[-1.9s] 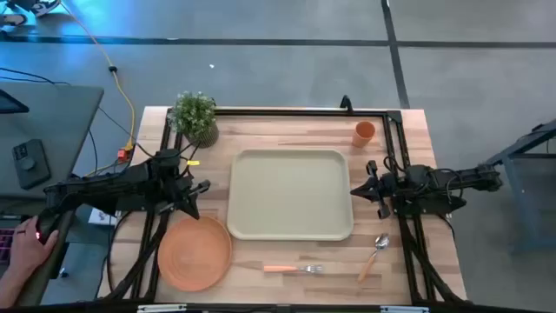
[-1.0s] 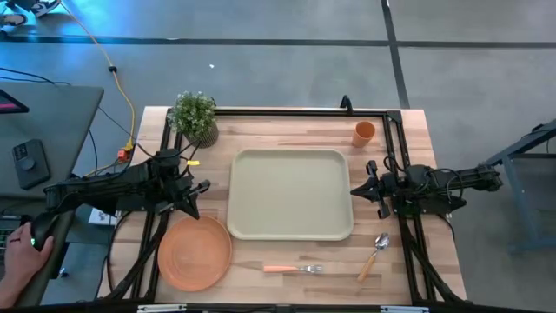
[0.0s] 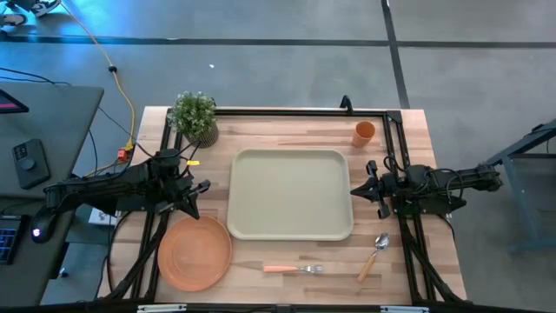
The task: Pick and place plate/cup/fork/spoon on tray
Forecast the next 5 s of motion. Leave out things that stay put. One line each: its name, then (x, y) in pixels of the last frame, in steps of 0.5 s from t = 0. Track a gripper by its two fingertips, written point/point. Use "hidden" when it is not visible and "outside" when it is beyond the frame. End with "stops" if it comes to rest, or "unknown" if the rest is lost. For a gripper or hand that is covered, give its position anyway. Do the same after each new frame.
robot's left gripper: (198, 219)/(198, 219) (198, 219)/(198, 219) (198, 219)/(198, 219) (202, 217)/(202, 217) (202, 217)/(202, 217) (202, 217)/(202, 217) (202, 217)/(202, 217) (206, 213)/(206, 213) (220, 189)/(220, 189) (224, 187)/(224, 187) (226, 185)/(226, 185)
robot's right gripper: (351, 193)/(351, 193) (351, 193)/(351, 193) (351, 193)/(351, 193) (351, 192)/(351, 192) (352, 188)/(352, 188) (354, 169)/(354, 169) (345, 172)/(347, 165) (332, 181)/(334, 171) (305, 193)/(307, 181) (291, 182)/(296, 170) (303, 183)/(309, 172)

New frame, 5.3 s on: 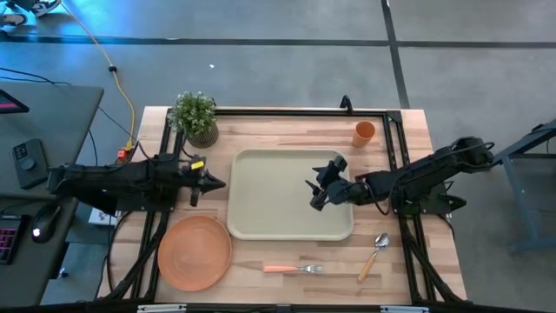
orange plate: (195, 253) (195, 253) (195, 253) (195, 253) (195, 251) (221, 240) (250, 225) (278, 188) (292, 184) (296, 189) (296, 189)
robot's left gripper: (225, 187)/(225, 187) (215, 215)/(215, 215) (214, 210)/(214, 211) (205, 211)/(206, 220) (201, 213)/(201, 218) (208, 219)/(208, 219) (235, 191)/(235, 191) (258, 150)/(258, 150) (271, 161)/(271, 161) (277, 162)/(279, 164) (273, 145)/(275, 151)
robot's right gripper: (306, 181)/(312, 170) (306, 187)/(311, 176) (304, 188)/(311, 175) (304, 191)/(311, 177) (304, 189)/(311, 175) (304, 194)/(309, 183) (306, 186)/(311, 178) (329, 179)/(336, 170) (339, 173)/(349, 165) (337, 170)/(349, 163) (333, 150)/(345, 143)

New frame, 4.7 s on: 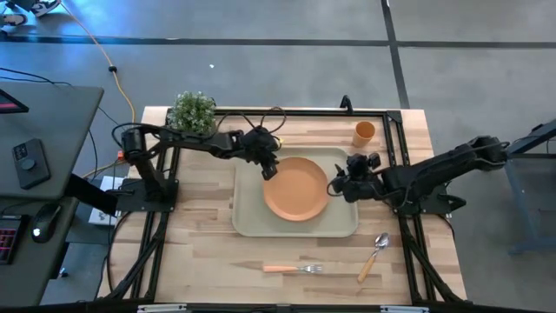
orange cup: (363, 134) (363, 134) (363, 134) hidden hidden (363, 134) (363, 134) (339, 138) (315, 141) (298, 144) (293, 144)
robot's left gripper: (276, 157)/(278, 162) (270, 138)/(272, 145) (275, 133)/(278, 139) (283, 136)/(284, 142) (282, 138)/(283, 144) (281, 140)/(282, 146) (280, 142)/(281, 148) (278, 135)/(280, 141) (283, 129)/(284, 136) (287, 140)/(289, 148) (287, 143)/(289, 150)
robot's right gripper: (335, 163)/(347, 156) (334, 145)/(347, 139) (335, 128)/(348, 123) (344, 126)/(354, 123) (369, 128)/(379, 127) (376, 128)/(383, 128) (373, 131)/(377, 130) (351, 124)/(351, 124) (325, 129)/(325, 129) (306, 144)/(306, 144) (300, 141)/(300, 141)

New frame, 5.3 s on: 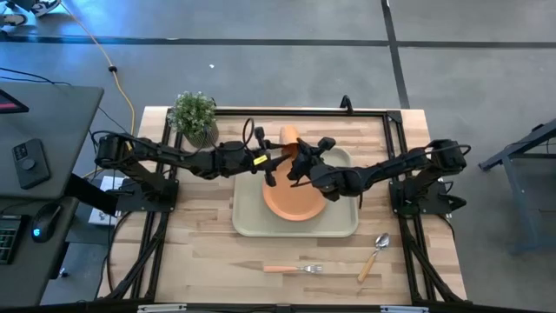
orange cup: (290, 142) (283, 145) (275, 148) (267, 152) (254, 159) stops
robot's left gripper: (290, 145)/(292, 152) (288, 135)/(290, 141) (287, 136)/(287, 136) (264, 142)/(264, 142) (250, 149)/(250, 150) (250, 147)/(251, 150) (246, 134)/(249, 139) (266, 169)/(267, 174) (277, 172)/(278, 177) stops
robot's right gripper: (297, 141)/(297, 141) (295, 142)/(295, 142) (290, 148)/(291, 146) (307, 147)/(317, 137) (318, 149)/(328, 140) (321, 149)/(332, 140) (333, 163)/(345, 156) (350, 206)/(359, 201) (375, 236)/(386, 236) (367, 256)/(373, 256) (378, 256)/(385, 256)

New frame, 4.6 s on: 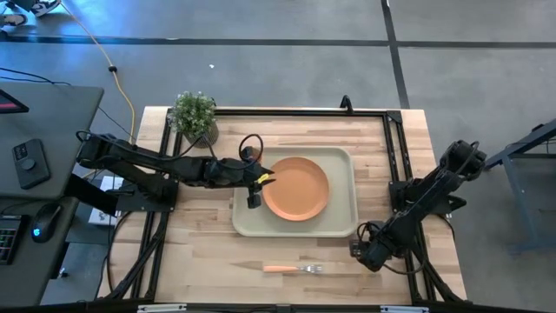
spoon with orange handle: (374, 256) (377, 260) (379, 263) hidden hidden hidden hidden hidden hidden (342, 200) (345, 193)
robot's left gripper: (274, 173)/(275, 179) (274, 173)/(275, 179) (273, 173)/(274, 179) (272, 167)/(274, 173) (272, 167)/(273, 173) (271, 167)/(273, 173) (271, 167)/(273, 173) (271, 172)/(273, 178) (271, 178)/(271, 184) (268, 180)/(269, 186) (266, 184)/(266, 190)
robot's right gripper: (369, 258)/(375, 258) (380, 255)/(387, 254) (378, 256)/(384, 255) (377, 255)/(378, 255) (369, 247)/(369, 247) (372, 246)/(372, 246) (377, 240)/(377, 240) (368, 216)/(368, 216) (346, 192)/(346, 192) (341, 195)/(341, 195) (346, 188)/(346, 188)

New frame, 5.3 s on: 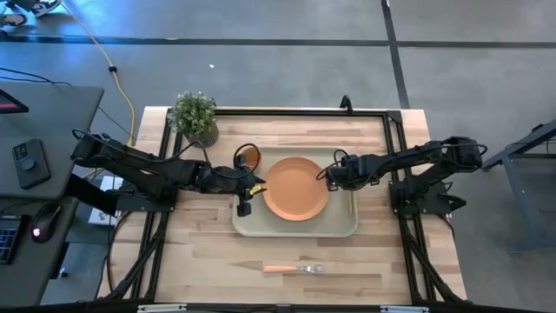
robot's left gripper: (265, 182)/(266, 188) (265, 181)/(266, 187) (265, 181)/(266, 187) (265, 181)/(265, 187) (264, 181)/(265, 187) (259, 186)/(260, 192) (252, 219)/(251, 225) (263, 255)/(260, 261) (268, 251)/(265, 256) stops
robot's right gripper: (347, 182)/(347, 182) (344, 180)/(345, 180) (335, 184)/(342, 182) (326, 185)/(330, 183) (328, 183)/(332, 181) (321, 188)/(324, 185) (312, 235)/(314, 231) (324, 263)/(330, 256) (315, 275)/(323, 266) (311, 274)/(317, 269) (320, 268)/(320, 268)

